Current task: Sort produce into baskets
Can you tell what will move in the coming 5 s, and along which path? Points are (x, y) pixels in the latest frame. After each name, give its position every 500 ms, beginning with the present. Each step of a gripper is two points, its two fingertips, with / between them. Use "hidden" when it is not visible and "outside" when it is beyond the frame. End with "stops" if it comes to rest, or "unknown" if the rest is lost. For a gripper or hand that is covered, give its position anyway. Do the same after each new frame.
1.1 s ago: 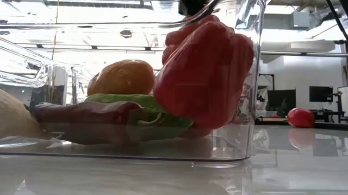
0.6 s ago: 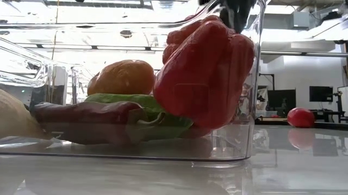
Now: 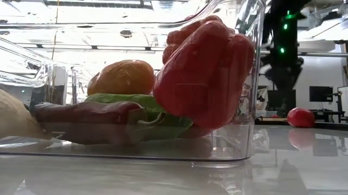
red radish: (301, 118) (301, 118) (303, 118) (281, 101) (210, 11) (180, 0) hidden hidden hidden hidden hidden
robot's left gripper: outside outside outside outside outside outside outside outside outside (85, 24)/(83, 19) (87, 33)/(85, 28)
robot's right gripper: (280, 96)/(287, 89) (295, 112)/(303, 102) (300, 124)/(305, 113) (280, 106)/(287, 100) (204, 12)/(204, 35) outside/(176, 9) (178, 23)/(180, 47) (196, 37)/(199, 50) (241, 28)/(236, 45) (258, 53)/(254, 67) (269, 45)/(265, 59)

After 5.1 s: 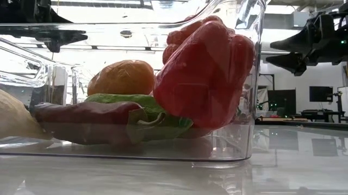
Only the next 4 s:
robot's left gripper: (87, 36)/(85, 31) (88, 53)/(86, 50) (83, 68)/(82, 66) stops

